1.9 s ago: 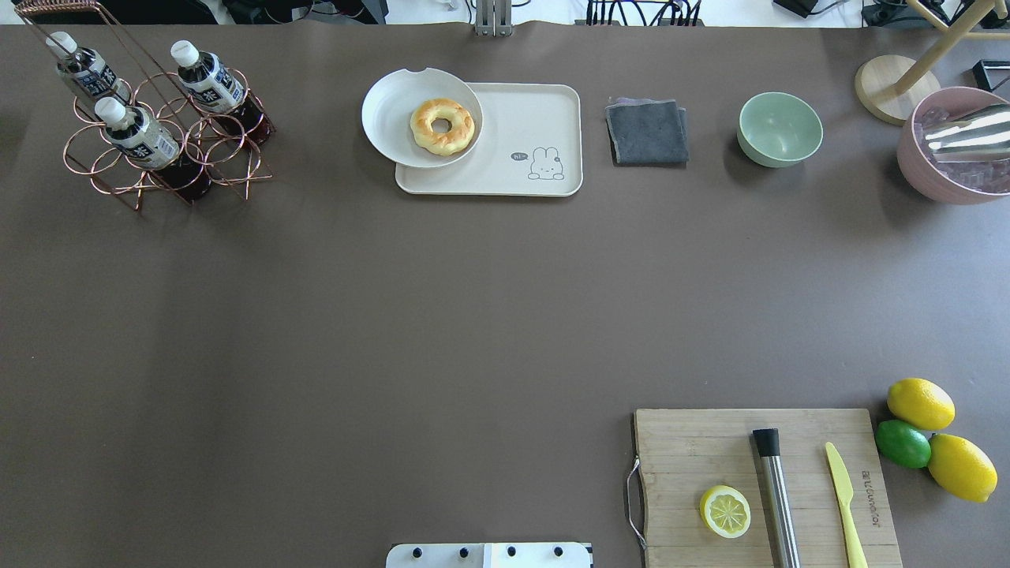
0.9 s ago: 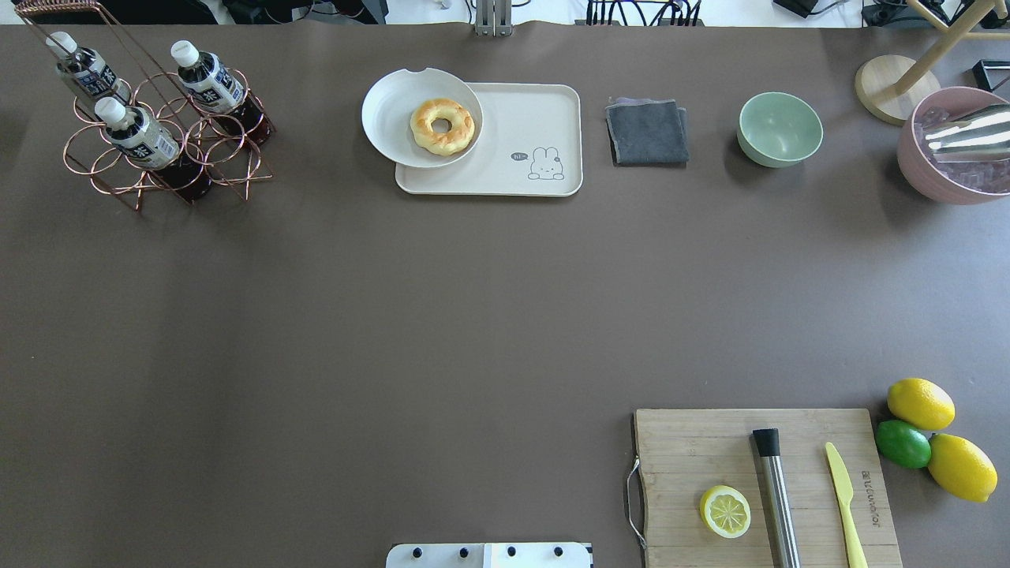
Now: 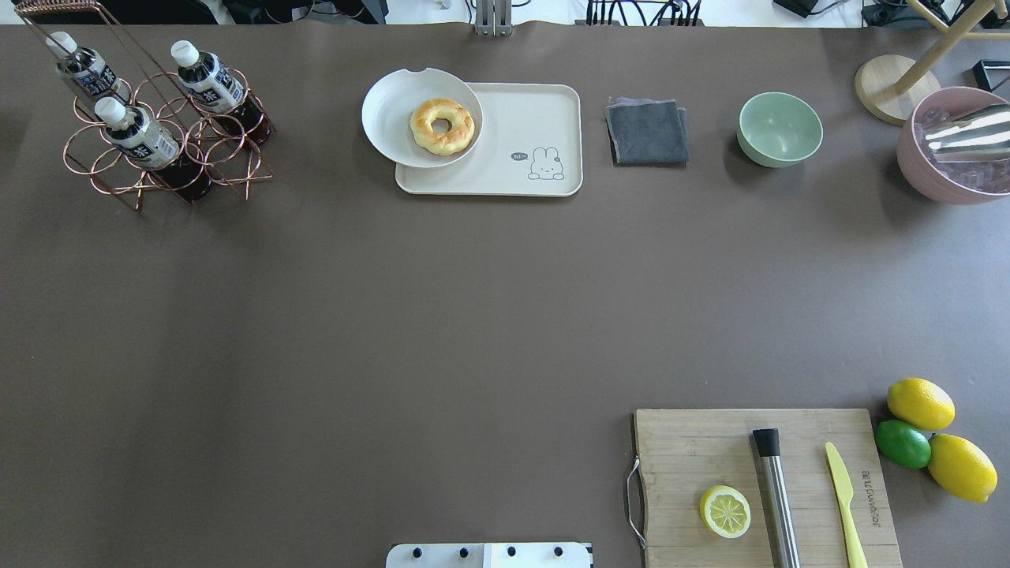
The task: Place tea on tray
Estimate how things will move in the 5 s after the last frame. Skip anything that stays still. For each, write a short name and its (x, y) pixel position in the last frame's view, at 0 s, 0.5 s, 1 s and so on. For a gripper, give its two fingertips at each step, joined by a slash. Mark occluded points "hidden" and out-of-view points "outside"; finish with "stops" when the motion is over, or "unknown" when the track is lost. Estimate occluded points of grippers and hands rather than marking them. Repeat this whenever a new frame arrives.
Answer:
robot's left gripper: outside outside outside outside outside (7, 117)/(72, 123) (64, 107)/(129, 112) (74, 104)/(138, 109) (80, 106)/(138, 111) (86, 106)/(139, 111) (102, 105)/(133, 108)

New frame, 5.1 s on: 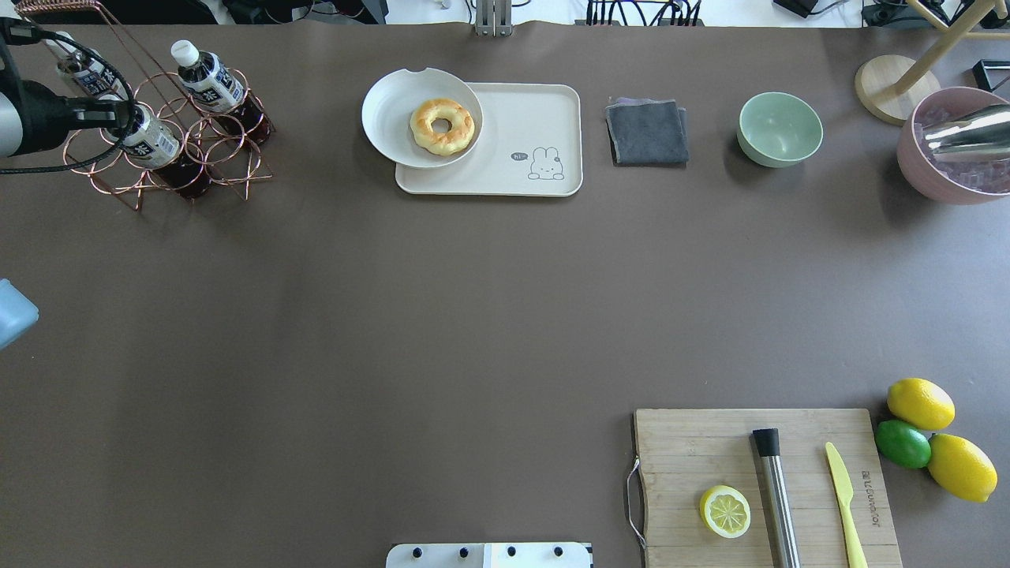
tea bottle with white cap: (155, 148) (137, 120) (94, 80) (131, 90) (248, 156) (365, 222) (473, 283) (482, 289) stops
robot's left gripper: (105, 104)/(129, 106) (77, 64)/(101, 65) (10, 2)/(38, 5) (70, 19)/(96, 23) (254, 81)/(279, 87) (430, 192)/(455, 201) (467, 250)/(492, 260) (483, 261)/(507, 271) (482, 262)/(508, 273) (456, 241)/(525, 269) (368, 189)/(440, 213)

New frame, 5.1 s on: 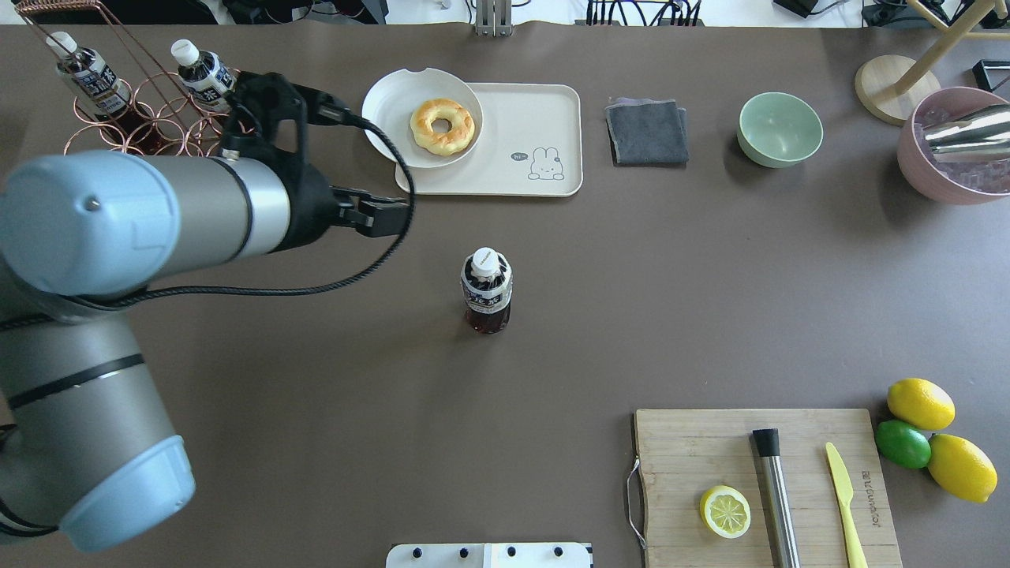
tea bottle with white cap: (488, 292) (488, 292) (488, 292) (488, 292) (488, 292) (488, 292) (488, 292) (488, 292) (488, 292) (491, 284) (498, 264)
robot's left gripper: (330, 188)/(401, 211) (127, 195)/(196, 217) outside outside outside stops
robot's right gripper: outside (930, 167)/(985, 160) (732, 168)/(792, 168) (536, 211)/(615, 213) (446, 246)/(523, 249) (434, 254)/(503, 256) (441, 243)/(502, 243) (454, 244)/(512, 243) (462, 246)/(514, 245) (463, 252)/(511, 250) (473, 255)/(498, 255)

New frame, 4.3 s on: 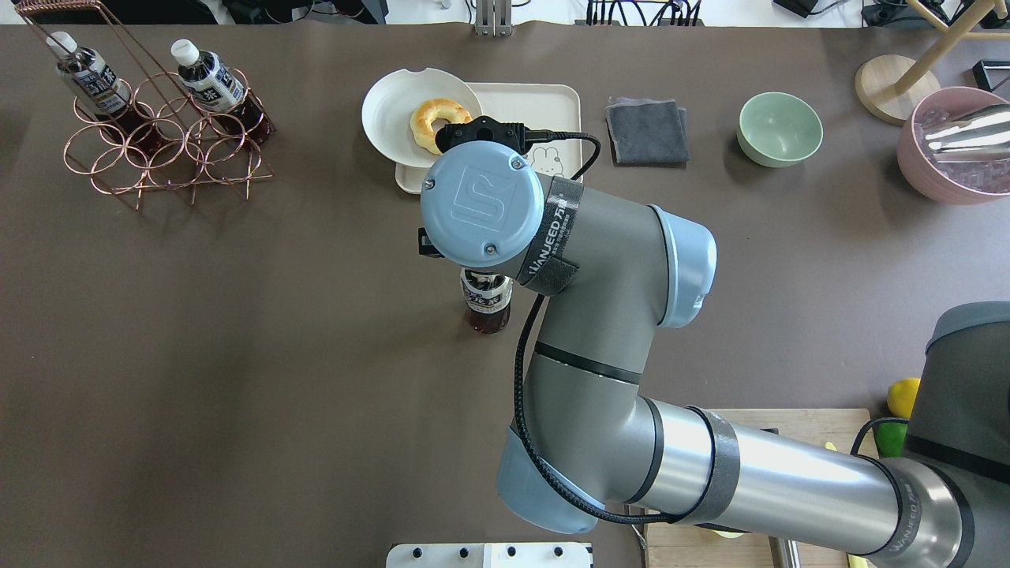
tea bottle with white cap: (488, 292) (495, 272) (503, 252) (522, 211) hidden hidden hidden (552, 109) stops
robot's right gripper: (463, 249)/(512, 248) (470, 254)/(503, 253) (472, 248)/(498, 247) (509, 166)/(535, 164) (525, 61)/(550, 61) (543, 44)/(566, 43) (549, 55)/(571, 55) (545, 56)/(568, 56) (524, 38)/(585, 38) (590, 10)/(656, 18) (774, 33)/(840, 38)

